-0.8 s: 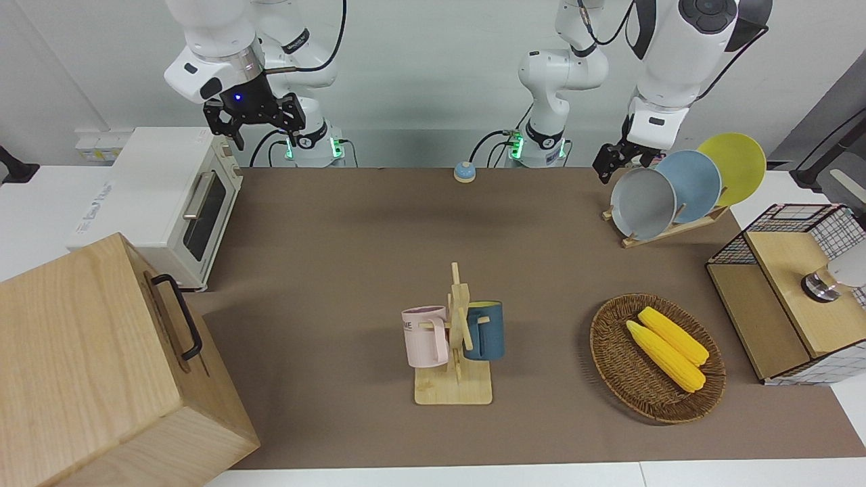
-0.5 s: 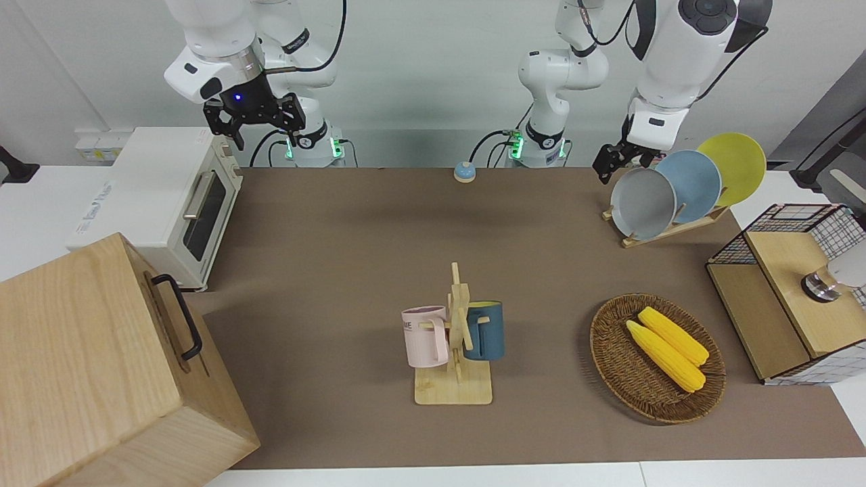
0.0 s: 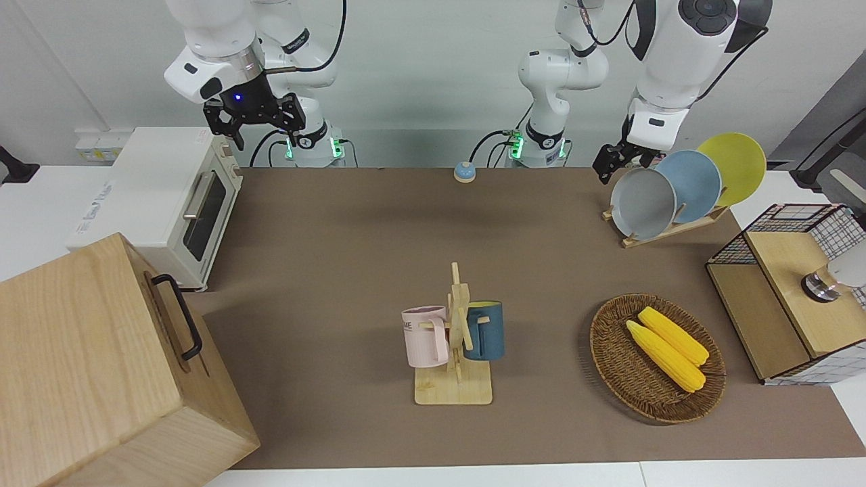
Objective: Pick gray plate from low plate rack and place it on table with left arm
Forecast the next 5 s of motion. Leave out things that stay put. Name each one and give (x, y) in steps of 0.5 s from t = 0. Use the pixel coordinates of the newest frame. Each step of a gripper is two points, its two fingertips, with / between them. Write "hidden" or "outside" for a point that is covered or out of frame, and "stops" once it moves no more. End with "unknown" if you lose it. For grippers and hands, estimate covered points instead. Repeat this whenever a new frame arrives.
gray plate: (643, 203) (643, 203) (643, 203) (643, 203) (643, 203) (643, 203) (643, 203) (644, 201) (648, 198) (606, 208) (574, 216)
right gripper: (604, 183)/(643, 176) (610, 186)/(644, 181) (615, 190)/(643, 185) (621, 194)/(642, 188) (626, 198)/(641, 192) (631, 200)/(643, 195) (636, 202)/(644, 198) (643, 196)/(649, 192) (649, 188)/(655, 184) (618, 190)/(621, 184) (594, 191)/(594, 184)

